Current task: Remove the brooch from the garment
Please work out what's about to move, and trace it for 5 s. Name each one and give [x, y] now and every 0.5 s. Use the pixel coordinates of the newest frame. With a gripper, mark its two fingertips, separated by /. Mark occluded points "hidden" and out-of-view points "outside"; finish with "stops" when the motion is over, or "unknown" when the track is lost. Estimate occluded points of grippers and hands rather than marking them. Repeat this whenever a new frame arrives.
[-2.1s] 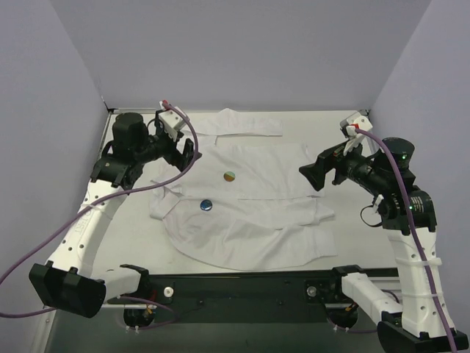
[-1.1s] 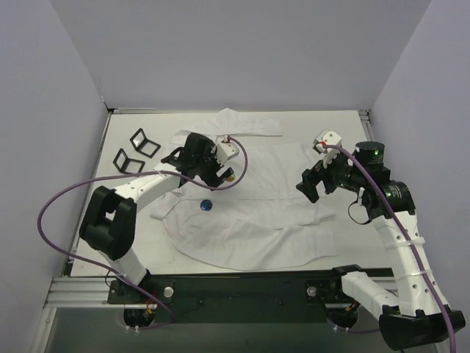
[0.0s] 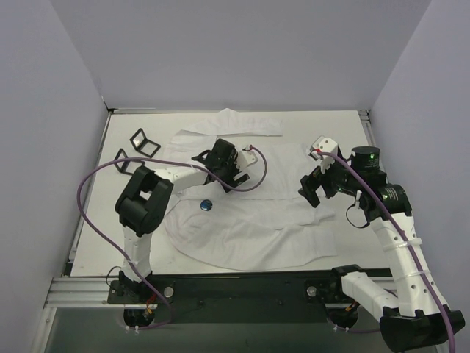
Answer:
robot's left gripper: [224, 166]/[234, 185] [226, 166]/[236, 184] [222, 166]/[232, 179] [225, 172]/[235, 185] stops
robot's right gripper: [300, 190]/[320, 169] [300, 192]/[320, 170] [300, 192]/[320, 170] [300, 192]/[320, 170] [301, 191]/[321, 170] [301, 192]/[321, 170] [298, 193]/[317, 171] [283, 190]/[296, 169] [279, 188]/[291, 168] [282, 188]/[296, 166] [282, 189]/[296, 167]

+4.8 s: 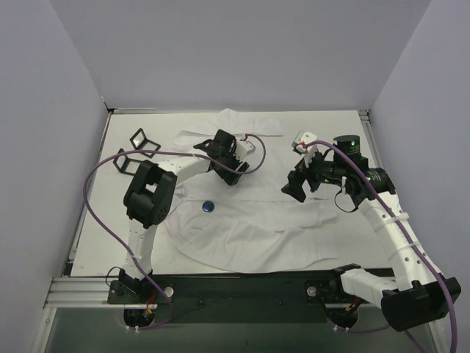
robot's left gripper: [226, 172]/[237, 183] [229, 173]/[238, 183] [230, 174]/[237, 182] [227, 172]/[234, 178] [227, 175]/[235, 181] [226, 176]/[233, 180] [228, 176]/[234, 181] [234, 180]/[234, 180] [236, 179]/[236, 179] [233, 176]/[239, 182] [237, 171]/[242, 182]
robot's right gripper: [282, 189]/[296, 167] [283, 189]/[296, 167] [283, 189]/[296, 167] [281, 190]/[294, 168] [278, 193]/[290, 170] [277, 194]/[289, 171] [277, 194]/[289, 171] [276, 195]/[288, 171] [276, 197]/[287, 173] [280, 198]/[292, 175] [291, 197]/[306, 172]

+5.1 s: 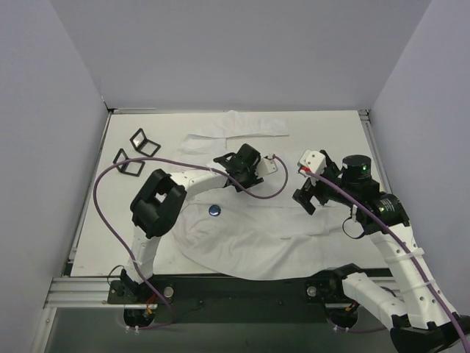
robot's left gripper: [239, 174]/[243, 185] [240, 177]/[244, 189] [240, 177]/[244, 189] [237, 176]/[242, 187] [235, 177]/[240, 184] [236, 179]/[238, 182] [237, 186]/[238, 187] [241, 175]/[241, 176] [244, 174]/[244, 175] stops
robot's right gripper: [293, 196]/[309, 171] [293, 196]/[309, 171] [293, 197]/[308, 172] [292, 197]/[308, 172] [292, 198]/[307, 174] [291, 199]/[305, 175] [279, 189]/[289, 171] [266, 165]/[273, 155] [255, 169]/[262, 161] [249, 173]/[256, 165] [246, 172]/[249, 168]

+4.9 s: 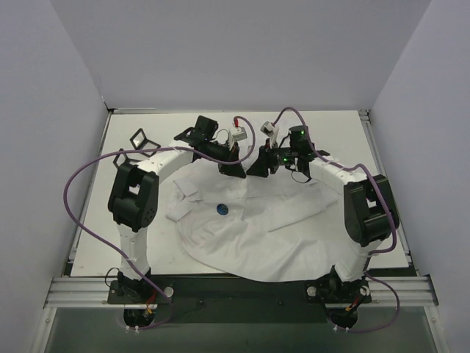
robot's left gripper: [246, 175]/[246, 176] [245, 174]/[245, 175] [244, 172]/[246, 177] [239, 167]/[240, 171] [240, 169]/[240, 169] [239, 168]/[239, 168] [238, 161]/[238, 161] [238, 163]/[238, 163] [235, 160]/[235, 160] [236, 159]/[236, 159] [243, 165]/[243, 165]
robot's right gripper: [247, 172]/[251, 167] [247, 171]/[247, 171] [246, 171]/[246, 171] [246, 171]/[247, 170] [246, 171]/[247, 170] [243, 176]/[243, 175] [255, 165]/[258, 162] [245, 163]/[250, 161] [249, 179]/[254, 177] [236, 183]/[240, 181] [234, 184]/[238, 181]

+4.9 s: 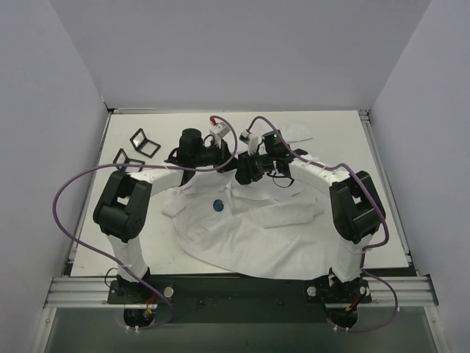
round blue brooch: [218, 205] [222, 207] [224, 207] [224, 207] [225, 208] stops
robot's left gripper: [242, 164]/[242, 164] [244, 164]/[244, 164] [246, 164]/[246, 164] [246, 164]/[246, 164] [247, 167]/[247, 167] [247, 167]/[247, 167] [247, 168]/[247, 168] [248, 169]/[248, 169] [248, 170]/[248, 170] stops
robot's right gripper: [232, 183]/[237, 181] [248, 183]/[252, 180] [259, 172]/[263, 168] [254, 165]/[258, 161] [251, 163]/[254, 159] [249, 163]/[253, 159] [249, 167]/[251, 163] [248, 169]/[250, 166] stops

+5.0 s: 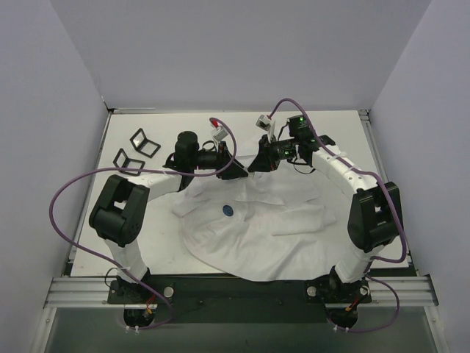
robot's left gripper: [247, 170]/[248, 174] [245, 164]/[248, 171] [239, 160]/[247, 175] [250, 168]/[257, 186] [248, 171]/[254, 186] [247, 173]/[251, 183] [248, 175]/[251, 182] stops

